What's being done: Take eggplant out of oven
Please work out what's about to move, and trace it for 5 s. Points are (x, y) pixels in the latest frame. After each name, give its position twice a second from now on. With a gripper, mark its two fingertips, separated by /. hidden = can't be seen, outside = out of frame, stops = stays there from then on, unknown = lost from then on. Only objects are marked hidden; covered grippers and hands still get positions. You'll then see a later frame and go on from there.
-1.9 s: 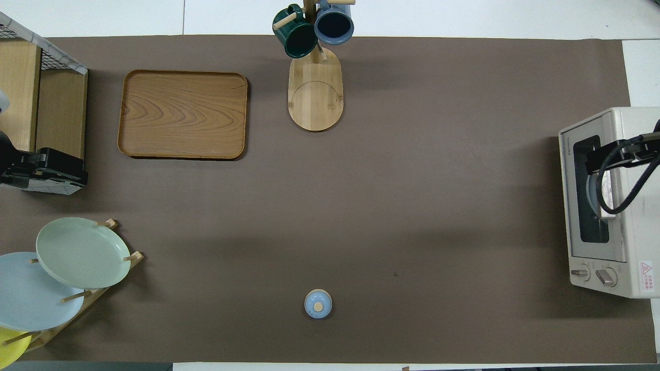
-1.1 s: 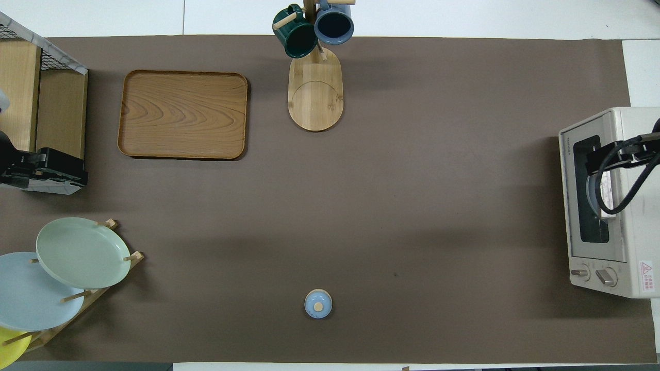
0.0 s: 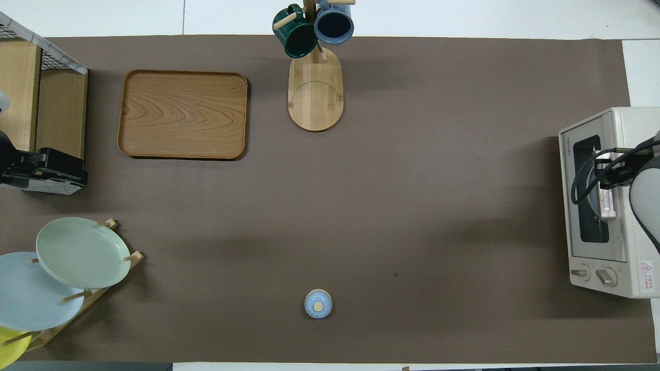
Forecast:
toaster oven door: (592, 189) (591, 189) (585, 189) (548, 192) (535, 193) stops
light blue plate: hidden hidden hidden hidden hidden hidden hidden (577, 188) hidden hidden (359, 202)
robot's right gripper: (603, 184)/(603, 184) (606, 187)/(606, 187) (594, 187)/(593, 187) (509, 180)/(509, 180) (495, 176)/(495, 176) (530, 177)/(506, 175) (551, 187)/(523, 184) (540, 189)/(537, 189) (501, 184)/(500, 184) (411, 193)/(410, 193) (319, 200)/(318, 200)

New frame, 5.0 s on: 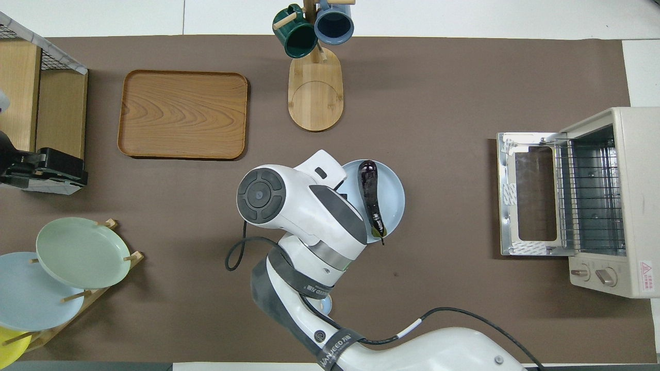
toaster oven door: (533, 194) (533, 194) (533, 194) (533, 194) (533, 194) (533, 194) (533, 194) (535, 194) (569, 190) (589, 189) (592, 189)
light blue plate: (362, 202) (328, 204) (322, 207) stops
dark purple eggplant: (371, 199) (342, 203) (335, 206) hidden (333, 207) (333, 207) (333, 207) (331, 211) (326, 211) (309, 197) (259, 165)
robot's left gripper: (79, 177)/(23, 180) (80, 177)/(24, 180) (80, 177)/(24, 180) (95, 177)/(40, 178) (198, 170)/(149, 168) (306, 173)/(266, 172) (329, 182)/(293, 180) (336, 192)/(302, 189) (332, 192)/(307, 190) (321, 184)/(306, 184) (235, 127)/(217, 129)
robot's right gripper: (323, 200)/(322, 200) (291, 202)/(290, 202) (295, 203)/(274, 201) (331, 188)/(330, 188) (438, 176)/(438, 176) (486, 180)/(486, 180) (490, 182)/(490, 182) (497, 181)/(497, 181) (553, 174)/(553, 174) (621, 176)/(621, 176) (603, 169)/(602, 169)

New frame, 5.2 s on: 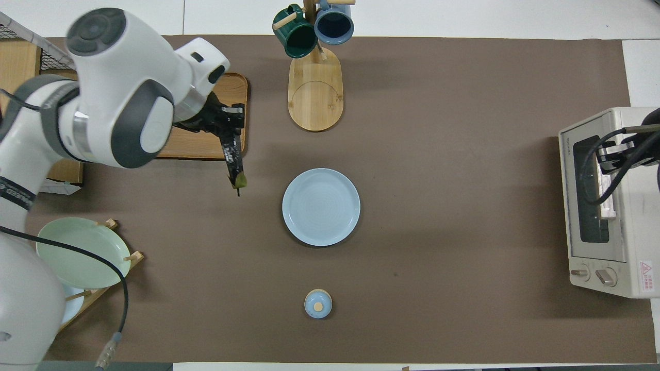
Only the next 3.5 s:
dark purple eggplant: (231, 149) (182, 123) (185, 118) stops
robot's left gripper: (198, 115)/(182, 116) (183, 99)/(168, 99) (190, 101)/(176, 100) (188, 103)/(155, 102) (128, 89)/(81, 95) (88, 147)/(30, 155) (105, 181)/(51, 189) (95, 180)/(39, 188)
robot's right gripper: (593, 166)/(592, 166) (603, 170)/(574, 172) (629, 182)/(571, 185) (635, 181)/(577, 183) (646, 183)/(588, 182) stops

